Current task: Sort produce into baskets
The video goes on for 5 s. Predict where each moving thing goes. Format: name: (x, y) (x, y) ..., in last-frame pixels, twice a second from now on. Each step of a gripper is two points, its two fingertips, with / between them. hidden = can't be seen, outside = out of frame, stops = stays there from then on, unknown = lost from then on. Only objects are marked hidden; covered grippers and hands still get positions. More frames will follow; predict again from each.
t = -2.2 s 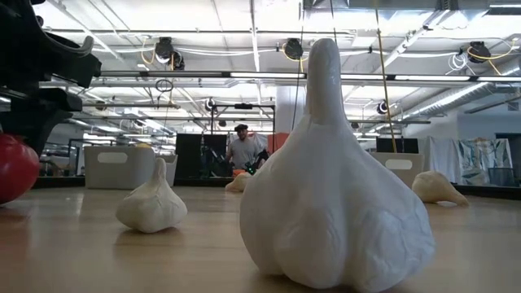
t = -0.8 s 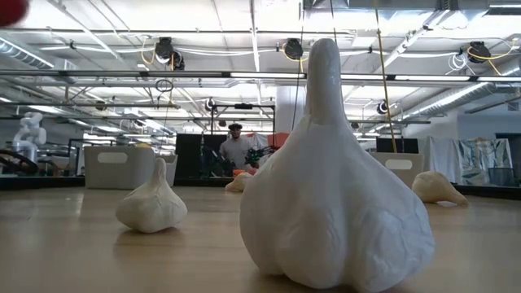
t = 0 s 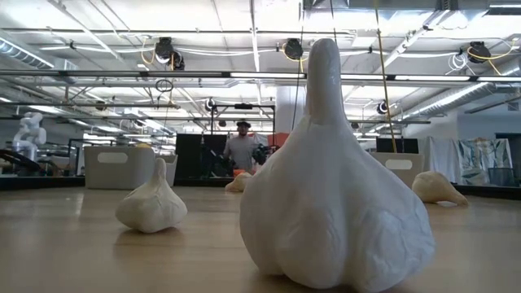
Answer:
robot's left gripper: outside outside outside outside outside (98, 93)/(83, 94) (169, 93)/(168, 103) (179, 83)/(183, 94) (177, 66)/(183, 60) (220, 63)/(217, 46) (236, 88)/(235, 75)
robot's right gripper: outside outside outside (267, 13)/(264, 1) (266, 14)/(263, 2) (264, 91)/(254, 73) (297, 78)/(295, 86) (309, 45)/(307, 61) (325, 52)/(323, 70) (315, 70)/(315, 90) (300, 77)/(302, 99)

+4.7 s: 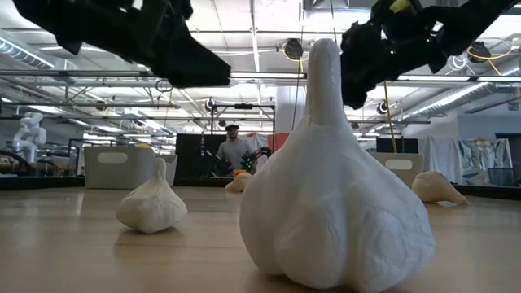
robot's left gripper: (230, 79)/(230, 66) (238, 87)/(235, 74) (264, 108)/(267, 98) (303, 146)/(309, 143) (335, 176)/(343, 179) (326, 188)/(332, 196) (325, 189)/(330, 197) (335, 154)/(341, 155) (336, 114)/(346, 111) (368, 127)/(380, 123) (367, 137)/(381, 133)
robot's right gripper: (313, 80)/(313, 100) (298, 67)/(297, 89) (312, 53)/(303, 72) (325, 77)/(321, 83) (326, 78)/(321, 84) (326, 78)/(321, 84) (338, 96)/(336, 95) (370, 106)/(373, 100) (377, 91)/(389, 84) (376, 76)/(390, 70) (376, 76)/(389, 69)

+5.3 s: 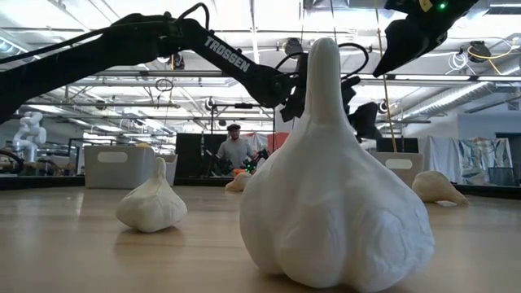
beige toy food piece: (241, 183) (241, 183) (241, 183) (241, 183) (241, 183) (241, 183) (242, 183) (243, 184) (358, 138) hidden hidden
robot's left gripper: (363, 137)/(382, 134) (338, 148)/(355, 146) (264, 133)/(262, 125) (258, 163)/(252, 163) (247, 179)/(244, 181) (247, 187)/(244, 189) (243, 189)/(242, 189) (267, 173)/(268, 170) (351, 138)/(358, 133) (362, 147)/(372, 142) (362, 146)/(378, 137)
robot's right gripper: (375, 75)/(389, 69) (377, 77)/(390, 71) (376, 83)/(388, 82) (381, 109)/(392, 105) (371, 102)/(382, 102) (368, 100)/(378, 99) (364, 97)/(373, 96) (364, 97)/(373, 96) (359, 92)/(367, 91) (353, 89)/(360, 86) (362, 92)/(367, 88)

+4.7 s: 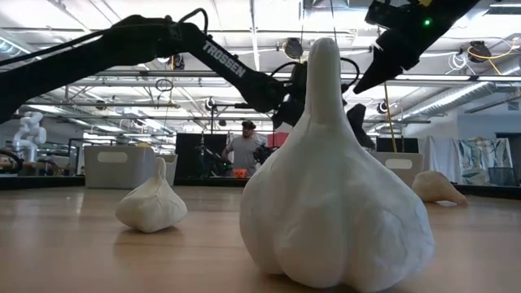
white garlic bulb: (335, 187) (335, 187) (335, 187) (335, 187) (335, 187) (335, 187) (335, 187) (334, 187) (326, 187) (318, 177) (342, 140)
robot's left gripper: (361, 149)/(375, 142) (352, 147)/(367, 138) (285, 107)/(291, 91) (248, 17)/outside outside outside (393, 39)/outside (379, 106)/(285, 18) (355, 95)/(315, 63) (353, 94)/(352, 93) (364, 93)/(363, 93)
robot's right gripper: (355, 91)/(361, 88) (373, 91)/(380, 89) (376, 87)/(385, 90) (378, 93)/(386, 96) (369, 89)/(376, 93) (372, 89)/(379, 94) (399, 93)/(399, 95) (403, 91)/(401, 94) (403, 91)/(401, 94) (403, 91)/(401, 94) (410, 96)/(407, 98)

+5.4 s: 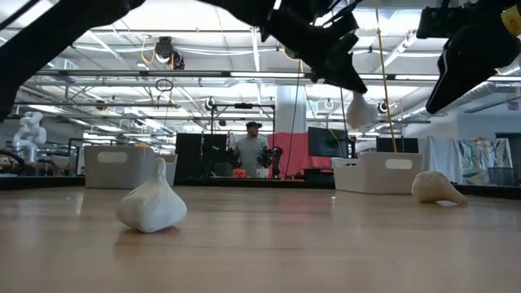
white garlic bulb: (361, 111) (382, 113) (378, 120) (376, 124) hidden hidden hidden hidden hidden hidden hidden
robot's left gripper: (365, 90)/(365, 90) (379, 93)/(380, 93) (379, 101)/(379, 100) (371, 105)/(378, 102) (360, 121)/(370, 116) (291, 118)/(298, 111) (189, 88)/(169, 66) (182, 86)/(129, 74) (172, 160)/(127, 161) (166, 187)/(119, 192) (162, 187)/(134, 190)
robot's right gripper: (430, 111)/(428, 109) (420, 108)/(422, 103) (419, 107)/(421, 102) (417, 105)/(417, 101) (417, 105)/(418, 101) (408, 98)/(410, 98) (418, 98)/(416, 101) (411, 88)/(409, 95) (408, 85)/(405, 92) stops

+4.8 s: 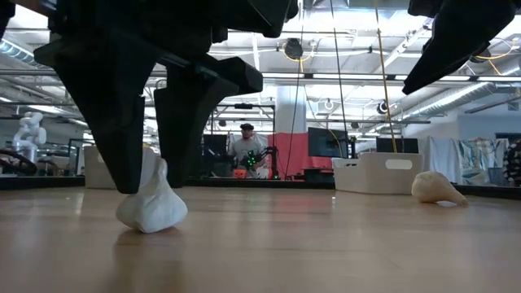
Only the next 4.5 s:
white garlic bulb: (152, 203) (166, 182) (233, 160) (313, 136) (363, 133) hidden hidden hidden hidden hidden
robot's left gripper: (170, 187)/(126, 191) (152, 178)/(150, 178) (270, 125)/(270, 125) (356, 97)/(357, 97) (358, 133)/(358, 133) (359, 133)/(371, 129) (348, 127)/(361, 123) (437, 152)/(455, 160) (397, 109)/(411, 117) (280, 91)/(280, 93)
robot's right gripper: (408, 84)/(405, 92) (408, 84)/(405, 92) (408, 85)/(405, 92) (413, 90)/(407, 94) (413, 94)/(407, 93) (410, 91)/(405, 92) (419, 93)/(411, 97) (465, 110)/(454, 117) (469, 114)/(467, 119) (460, 128)/(463, 126)

